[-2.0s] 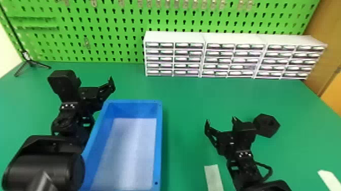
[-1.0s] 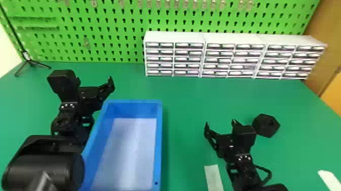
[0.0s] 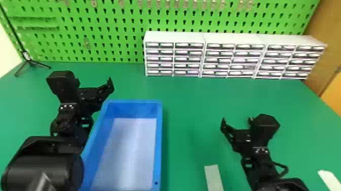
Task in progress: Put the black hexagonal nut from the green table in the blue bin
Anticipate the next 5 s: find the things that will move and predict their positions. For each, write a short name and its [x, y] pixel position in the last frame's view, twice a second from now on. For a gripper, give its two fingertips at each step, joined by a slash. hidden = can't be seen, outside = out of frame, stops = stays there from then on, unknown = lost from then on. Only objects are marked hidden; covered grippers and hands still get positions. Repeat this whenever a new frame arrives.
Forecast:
robot's right gripper: [226, 117]/[249, 117] [244, 116]/[267, 116] [262, 119]/[285, 119] [264, 131]/[285, 130] [271, 133]/[293, 131] [274, 135]/[296, 133] [273, 136]/[295, 133] [273, 136]/[295, 133] [273, 136]/[295, 132] [271, 132]/[292, 129] [270, 121]/[290, 117]

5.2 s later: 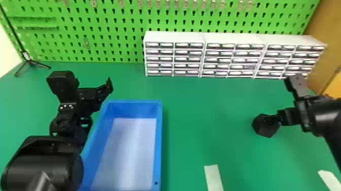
black hexagonal nut: [266, 125] [266, 125] [266, 125] [266, 125] [265, 126] [263, 126] [261, 126] [263, 119] [266, 104] [259, 82] [239, 62]
robot's right gripper: [264, 119]/[283, 115] [248, 124]/[266, 119] [246, 125]/[263, 120] [247, 128]/[264, 122] [246, 129]/[262, 123] [249, 129]/[258, 125] [251, 129]/[256, 127] [254, 122]/[259, 120] [257, 106]/[262, 104] [254, 84]/[259, 82] [229, 64]/[234, 61]

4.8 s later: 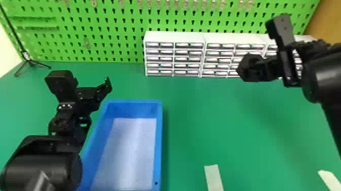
black hexagonal nut: [251, 68] [218, 56] [176, 67] [146, 87] [135, 105] [130, 120] [127, 130] [128, 149] stops
robot's right gripper: [240, 71]/[246, 68] [208, 59]/[213, 56] [162, 71]/[167, 68] [132, 92]/[137, 88] [125, 109]/[130, 106] [119, 123]/[125, 120] [117, 131]/[123, 128] [114, 135]/[133, 126] [114, 135]/[134, 125] [118, 131]/[138, 121] [149, 110]/[167, 104]

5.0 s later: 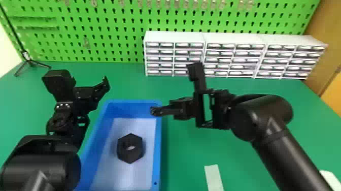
robot's left gripper: [73, 78]/[103, 77] [72, 78]/[102, 77] [70, 78]/[101, 77] [70, 78]/[101, 77] [71, 79]/[102, 78] [75, 82]/[105, 81] [75, 84]/[105, 83] stops
robot's right gripper: [149, 110]/[167, 104] [182, 89]/[200, 85] [203, 78]/[223, 75] [219, 80]/[244, 79] [220, 85]/[245, 83] [224, 91]/[250, 90] [224, 95]/[250, 94] stops

